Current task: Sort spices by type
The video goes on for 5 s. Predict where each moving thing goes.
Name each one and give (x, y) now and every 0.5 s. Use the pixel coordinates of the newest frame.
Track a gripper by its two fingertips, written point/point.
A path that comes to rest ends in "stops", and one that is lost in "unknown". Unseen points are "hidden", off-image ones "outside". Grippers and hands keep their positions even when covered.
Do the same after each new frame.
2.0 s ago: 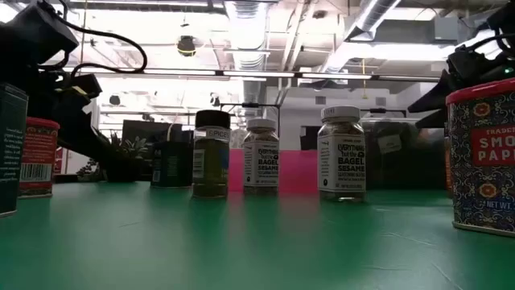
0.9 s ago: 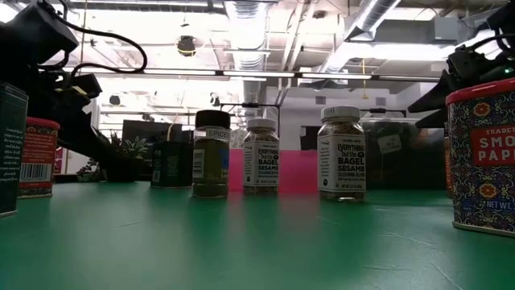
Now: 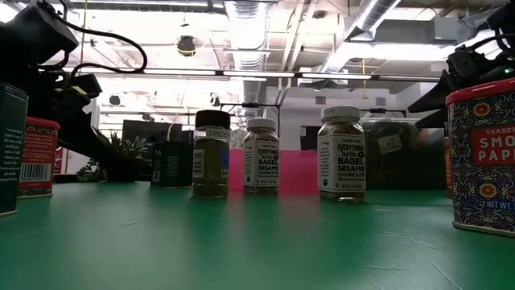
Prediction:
orange spice jar with black lid: (461, 160) (461, 160) (461, 160) (461, 160) (461, 160) (461, 160) (461, 160) (461, 160) (461, 160) (461, 160) (451, 149)
robot's left gripper: (102, 158)/(106, 157) (133, 123)/(141, 113) (132, 120)/(140, 109) (134, 118)/(142, 106) (155, 58)/(160, 46) (139, 50)/(146, 38) (139, 53)/(149, 34) (145, 66)/(156, 46) (159, 38)/(169, 21) (163, 43)/(174, 30) (160, 46)/(170, 34)
robot's right gripper: (407, 111)/(415, 126) (407, 111)/(415, 126) (407, 111)/(415, 126) (400, 87)/(408, 113) (399, 54)/(399, 82) (379, 51)/(383, 73) (370, 60)/(376, 79) (367, 67)/(374, 84) (432, 99)/(429, 111) (475, 114)/(459, 125) (483, 150)/(466, 154)

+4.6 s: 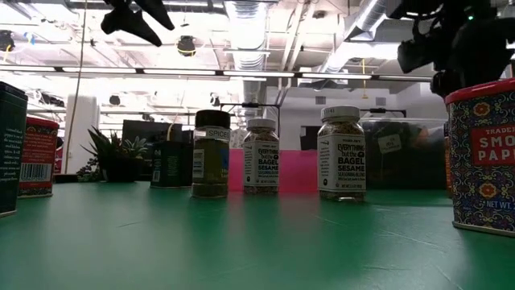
orange spice jar with black lid: (461, 160) (448, 146) (435, 131) (375, 116) (313, 125) (299, 156) (298, 161) stops
robot's left gripper: (163, 44)/(173, 30) (160, 46)/(170, 34) (154, 50)/(166, 39) (149, 45)/(161, 32) stops
robot's right gripper: (476, 119)/(460, 130) (479, 151)/(464, 155) (459, 140)/(451, 146) (372, 98)/(372, 107) (299, 100)/(301, 107) (295, 150)/(298, 152) (293, 149)/(296, 151) (304, 146)/(308, 151) (313, 79)/(320, 92) (422, 79)/(424, 95) (507, 107)/outside

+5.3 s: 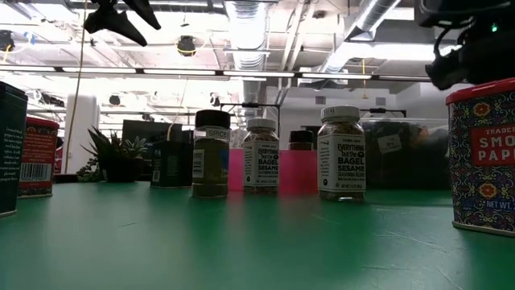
green spice jar with blue label: hidden hidden (412, 109) (289, 68) (270, 137) (271, 145) (272, 153) (273, 161) stops
robot's left gripper: (149, 44)/(161, 31) (148, 44)/(161, 31) (149, 43)/(159, 29) (156, 61)/(159, 40) (143, 89)/(152, 76) (136, 120)/(147, 111) (136, 114)/(145, 100) (61, 83)/(37, 52) (31, 120)/outside (41, 133)/outside (29, 153)/outside
robot's right gripper: (507, 133)/outside outside (406, 100)/(414, 112) (281, 61)/(292, 75) (268, 122)/(275, 127) (268, 138)/(274, 142) (272, 123)/(278, 130) (274, 87)/(280, 95) (269, 71)/(277, 79) (279, 43)/(288, 55) (283, 43)/(292, 54)

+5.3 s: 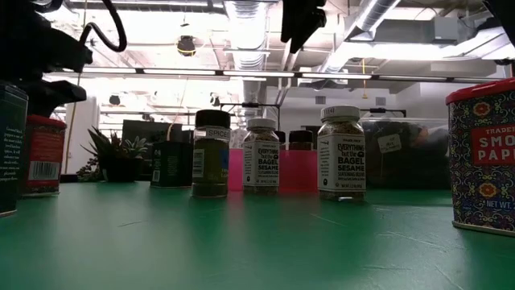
red spice tin with barcode: (39, 155) (74, 97) (148, 75) (210, 53) (220, 33) (219, 28) hidden hidden hidden hidden hidden
robot's left gripper: (28, 151)/outside (75, 105)/(54, 90) (157, 80)/(150, 64) (198, 64)/(197, 48) (208, 46)/(207, 28) (206, 40)/(205, 20) (202, 21)/(202, 0) outside outside outside outside
robot's right gripper: (283, 42)/(292, 54) (264, 25)/(273, 41) (263, 6)/(269, 30) outside/(293, 2) outside/(257, 6) outside/(254, 15) outside/(254, 5) (301, 16)/(307, 30) (297, 26)/(307, 36) stops

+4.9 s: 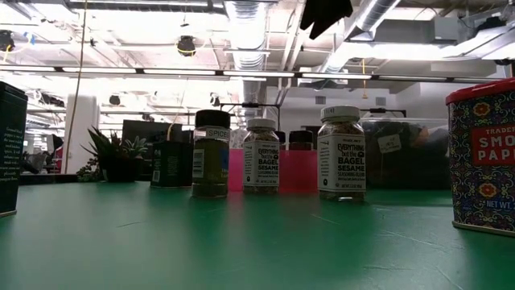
robot's left gripper: outside outside outside outside (121, 56)/(121, 31) (193, 53)/(204, 32) (197, 60)/(214, 40) (193, 55)/(207, 34) (183, 60)/(195, 40) (182, 65)/(195, 48) (176, 61)/(190, 45)
robot's right gripper: (300, 28)/(310, 38) (300, 25)/(309, 36) (301, 25)/(310, 36) (313, 6)/(321, 27) outside/(396, 25) outside/(513, 16) outside outside/(512, 86) (510, 30)/(503, 90) outside outside

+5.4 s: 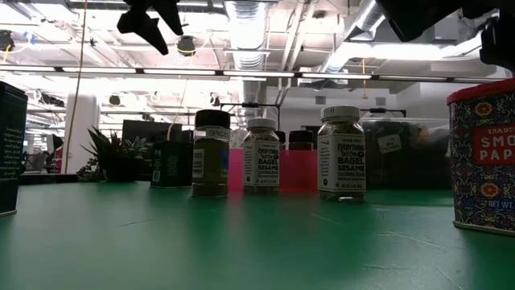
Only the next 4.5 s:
patterned smoked paprika tin: (495, 157) (448, 85) (328, 46) (275, 27) (255, 14) (247, 8) (240, 4) hidden hidden hidden
robot's left gripper: (168, 54)/(181, 37) outside outside outside outside (251, 1)/outside outside outside outside outside
robot's right gripper: outside outside/(498, 100) (324, 15)/(332, 48) outside/(298, 33) outside/(278, 19) outside/(274, 9) outside/(266, 4) outside/(262, 3) outside/(274, 13) outside/(336, 34)

